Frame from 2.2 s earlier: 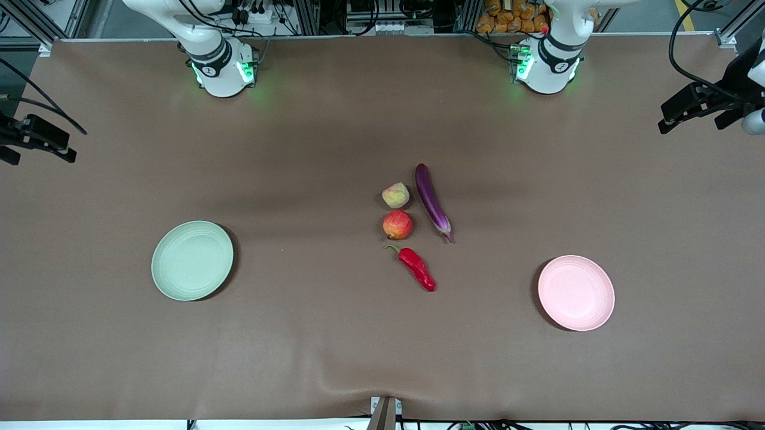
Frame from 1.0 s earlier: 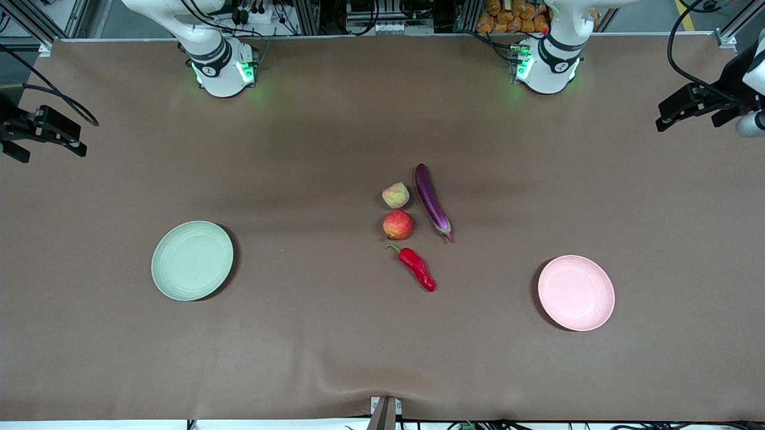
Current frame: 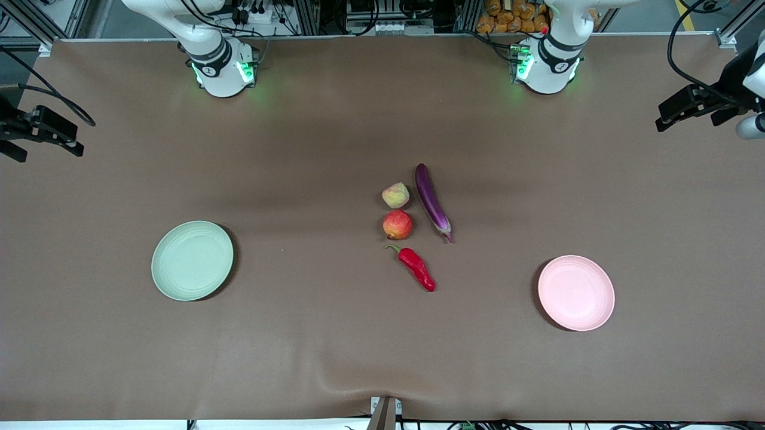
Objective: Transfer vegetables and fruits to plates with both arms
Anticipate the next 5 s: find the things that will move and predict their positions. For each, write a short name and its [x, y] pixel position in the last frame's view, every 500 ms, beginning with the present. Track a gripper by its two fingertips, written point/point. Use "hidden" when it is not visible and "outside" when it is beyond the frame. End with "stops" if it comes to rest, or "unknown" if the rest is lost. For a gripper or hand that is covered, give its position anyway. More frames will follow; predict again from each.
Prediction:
red chili pepper: [414, 268] [414, 268] [414, 268] [414, 268] [414, 268] [415, 270] [421, 276] [511, 308] [558, 309] [601, 309] [601, 301]
robot's left gripper: [659, 128]/[709, 122] [613, 176]/[656, 164] [511, 248]/[544, 228] [451, 275]/[476, 252] [417, 271]/[440, 249] [411, 272]/[428, 256] [417, 278]/[425, 271] [505, 312]/[513, 303] [581, 312]/[592, 306] [597, 311]/[608, 307] [597, 303]/[608, 299]
robot's right gripper: [28, 157]/[80, 152] [28, 157]/[80, 151] [28, 157]/[80, 151] [27, 156]/[79, 151] [25, 156]/[77, 151] [25, 156]/[77, 151] [24, 156]/[76, 151] [24, 156]/[76, 151] [29, 160]/[80, 155] [54, 185]/[102, 180] [144, 236]/[184, 232]

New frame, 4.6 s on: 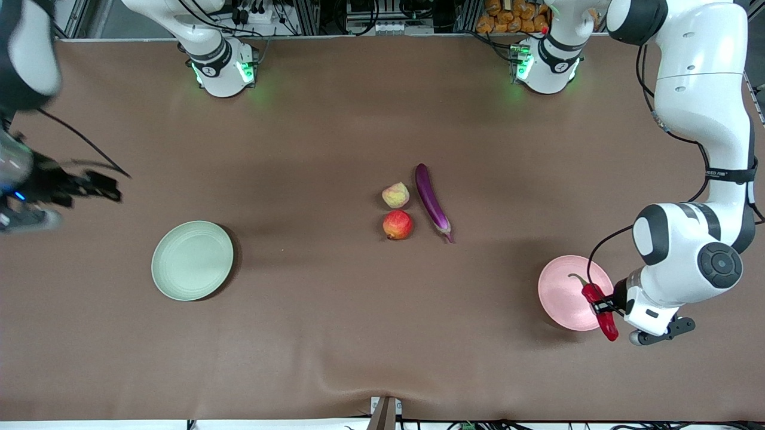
red pomegranate: [397, 225] [397, 225] [397, 225] [397, 225] [397, 225] [391, 230] [341, 249] [239, 264] [186, 269] [181, 271] [190, 270]
robot's left gripper: [595, 310]/[606, 306] [597, 302]/[608, 298] [586, 306]/[609, 298] [568, 299]/[597, 284] [543, 275]/[573, 259] [530, 254]/[559, 236] [502, 244]/[529, 223] [472, 237]/[497, 214] [446, 224]/[468, 203] [420, 217]/[438, 197] [423, 212]/[431, 203]
robot's right gripper: [74, 203]/[119, 198] [168, 245]/[206, 245] [273, 270]/[303, 282] [348, 254]/[376, 269] [372, 233]/[399, 247] [385, 220]/[410, 232] [339, 249]/[364, 258] [214, 265]/[241, 272] [158, 270]/[182, 274] [169, 271]/[193, 274] [172, 270]/[199, 273]

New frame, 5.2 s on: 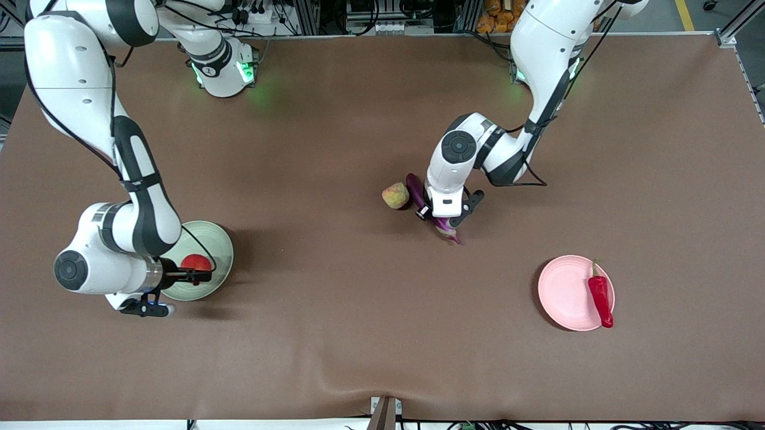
purple eggplant: [430, 209] [475, 211] [501, 217] [533, 226] [576, 232] [608, 237] [628, 242] [649, 246] [657, 253] [654, 261] [633, 272]
yellow-green peach: [396, 195] [396, 195] [396, 195] [396, 195] [396, 195] hidden hidden [170, 239] [173, 242] [178, 247] [186, 244]
robot's left gripper: [425, 216]/[433, 207] [468, 220]/[476, 211] [495, 223]/[505, 215] [528, 235]/[539, 227] [565, 244]/[577, 237] [609, 244]/[622, 238] [632, 246]/[646, 241] [646, 253]/[660, 249] [653, 262]/[667, 258] [649, 268]/[662, 265] [627, 272]/[640, 268]
robot's right gripper: [178, 273]/[207, 275] [234, 270]/[264, 279] [308, 234]/[335, 252] [367, 197]/[391, 217] [381, 189]/[403, 208] [377, 199]/[394, 213] [275, 227]/[296, 241] [176, 238]/[199, 248] [159, 248]/[181, 255] [158, 251]/[181, 258] [154, 253]/[184, 262]

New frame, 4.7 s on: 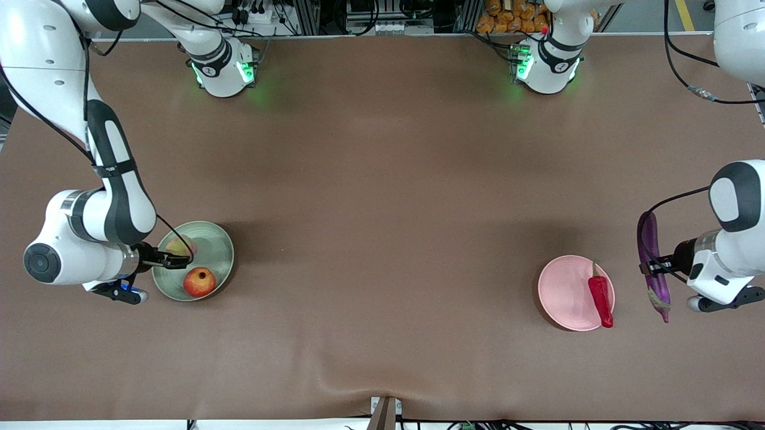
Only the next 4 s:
purple eggplant: [653, 264] [620, 277] [590, 288] [570, 292] stops
yellow-green peach: [180, 250] [190, 241] [196, 235] stops
robot's left gripper: [643, 269]/[657, 266] [612, 278]/[625, 274] [577, 295]/[588, 291] [567, 297]/[582, 291] [574, 292]/[606, 281] [629, 227]/[671, 214] [658, 178]/[707, 166] [640, 148]/[689, 139] [649, 135]/[698, 129]
robot's right gripper: [156, 250]/[186, 258] [148, 257]/[179, 265] [133, 257]/[167, 265] [98, 250]/[137, 258] [76, 227]/[118, 234] [51, 204]/[97, 210] [41, 156]/[92, 157] [46, 143]/[96, 141] [43, 145]/[94, 143]

